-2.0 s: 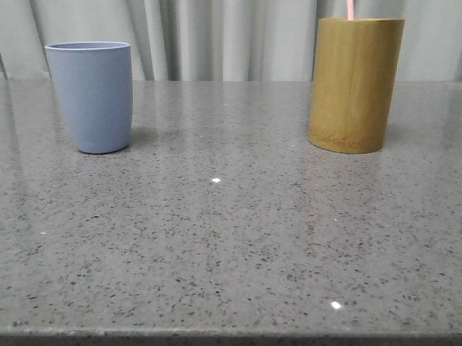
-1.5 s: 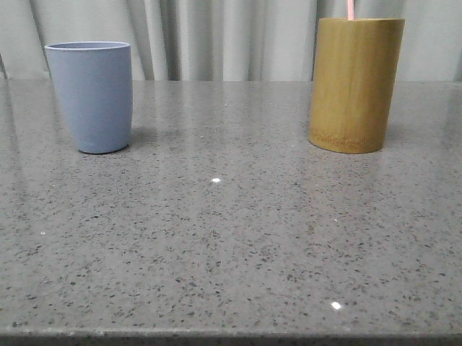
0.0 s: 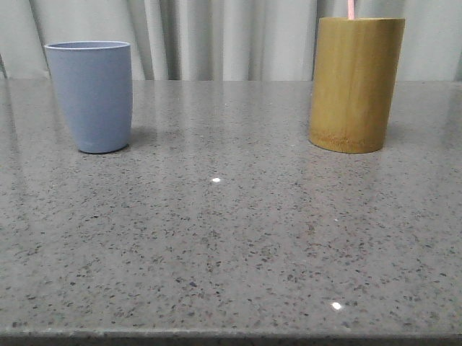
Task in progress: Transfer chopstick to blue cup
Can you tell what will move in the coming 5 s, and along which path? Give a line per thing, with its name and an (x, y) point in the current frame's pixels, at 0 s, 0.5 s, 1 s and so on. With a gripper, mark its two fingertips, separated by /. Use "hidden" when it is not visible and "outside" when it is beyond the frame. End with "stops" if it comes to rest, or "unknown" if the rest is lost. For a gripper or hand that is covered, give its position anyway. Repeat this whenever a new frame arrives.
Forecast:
blue cup: (94, 97) (94, 97) (94, 97) (94, 97) (94, 97) (142, 81) (186, 92) (195, 96) stops
black gripper: outside outside outside outside (53, 71)/(81, 62) (99, 56)/(121, 46) (149, 66)/(170, 57) (154, 44)/(187, 38) outside outside outside

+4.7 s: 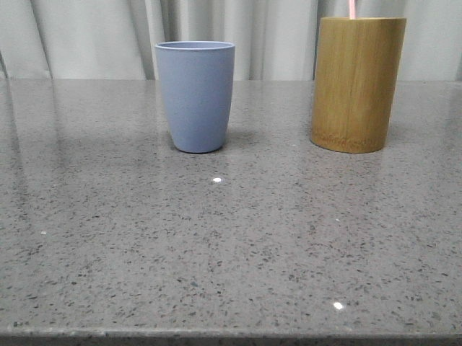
pink chopstick: (352, 52) (352, 52) (352, 52) (352, 52) (352, 52) (349, 22) hidden hidden (199, 25) (191, 45) (178, 50)

